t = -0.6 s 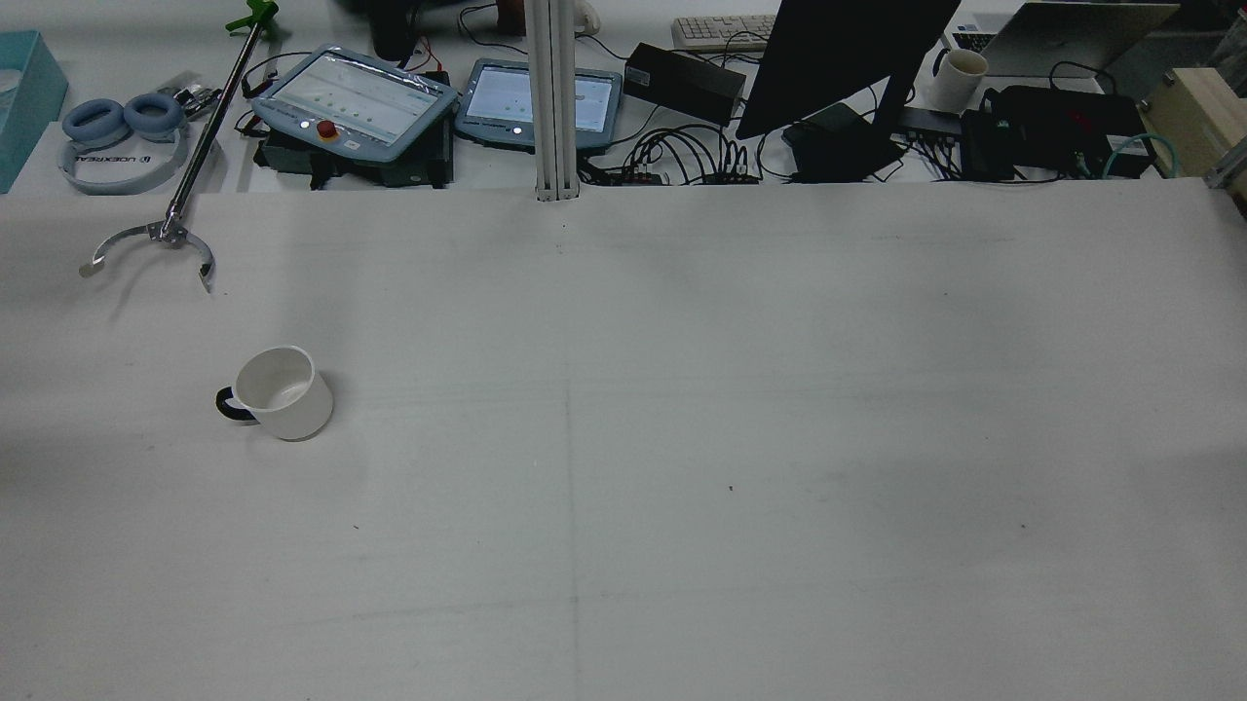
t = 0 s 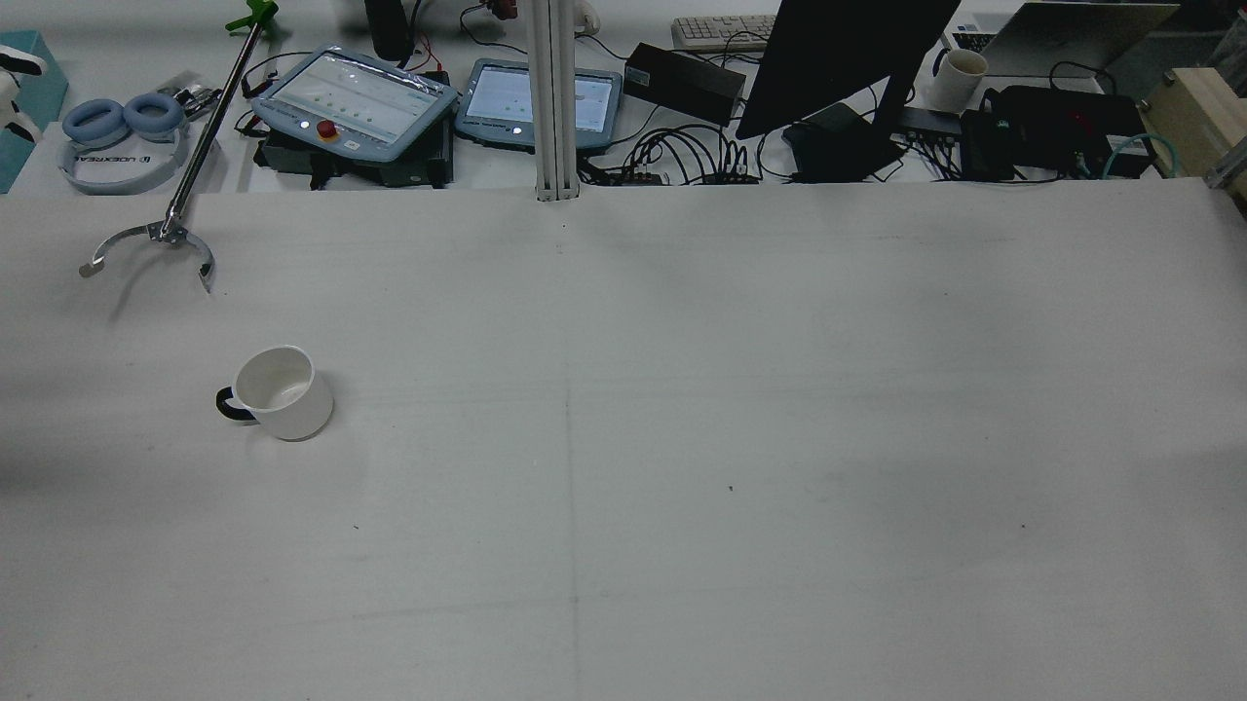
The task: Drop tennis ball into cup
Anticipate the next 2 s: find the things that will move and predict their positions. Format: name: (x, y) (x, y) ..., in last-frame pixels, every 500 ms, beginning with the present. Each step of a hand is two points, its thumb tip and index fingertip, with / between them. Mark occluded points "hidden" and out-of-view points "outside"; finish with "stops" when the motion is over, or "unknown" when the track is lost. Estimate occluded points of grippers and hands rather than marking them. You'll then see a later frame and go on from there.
yellow-green tennis ball: hidden (179, 249) (183, 265) (220, 329) (267, 370)
black and white robot hand: (33, 138)/(43, 70) (184, 253)/(235, 209) (214, 290)/(277, 247) (234, 365)/(321, 293) (247, 372)/(322, 308)

